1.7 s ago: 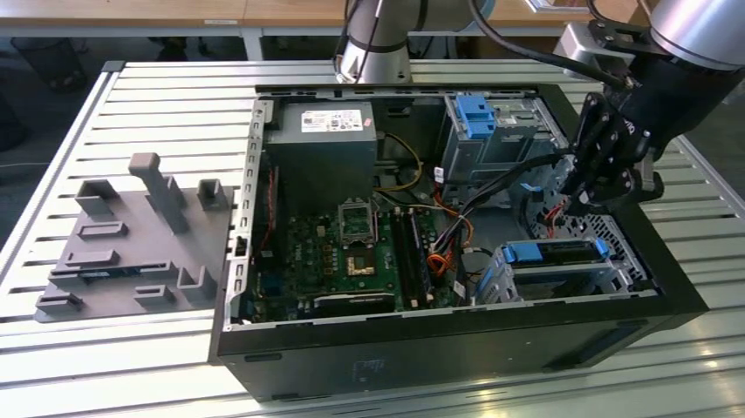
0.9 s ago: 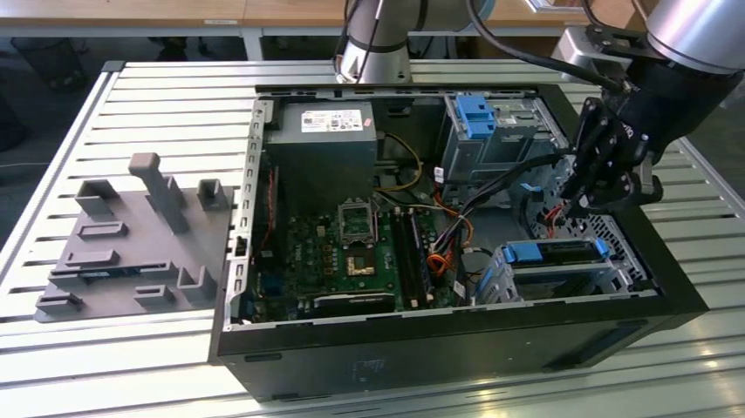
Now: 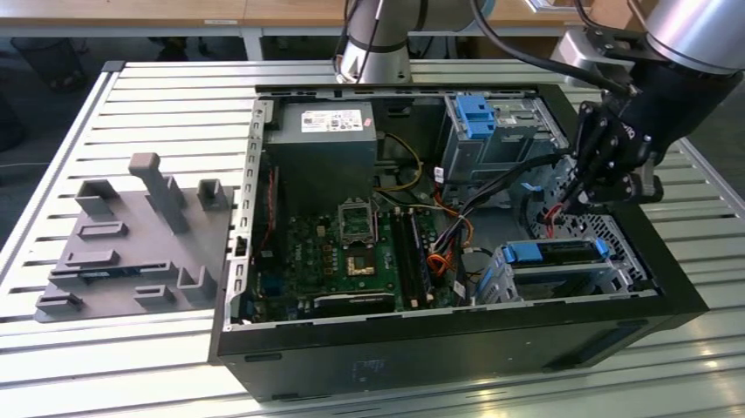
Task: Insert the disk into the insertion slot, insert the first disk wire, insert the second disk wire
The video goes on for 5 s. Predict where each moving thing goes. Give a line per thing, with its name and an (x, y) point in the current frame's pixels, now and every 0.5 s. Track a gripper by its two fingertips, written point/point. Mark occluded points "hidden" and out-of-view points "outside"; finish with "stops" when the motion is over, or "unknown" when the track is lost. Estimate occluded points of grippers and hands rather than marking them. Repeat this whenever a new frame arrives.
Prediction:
gripper: (570, 205)/(572, 210) (571, 205)/(574, 211) (573, 209)/(575, 214) (573, 211)/(576, 217) (573, 212)/(576, 218) (573, 213)/(576, 219) (575, 219)/(578, 224) (576, 221)/(579, 226) (576, 224)/(579, 230) (576, 228)/(579, 234) (574, 230)/(577, 236)

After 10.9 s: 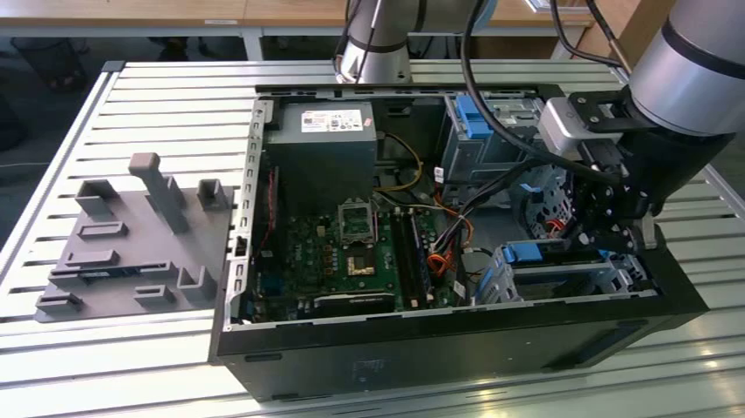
gripper: (571, 239)/(574, 245) (570, 240)/(573, 246) (570, 240)/(573, 247) (569, 237)/(575, 249) (572, 233)/(578, 246) (574, 232)/(579, 243) (577, 236)/(577, 236) (578, 234)/(578, 235) stops

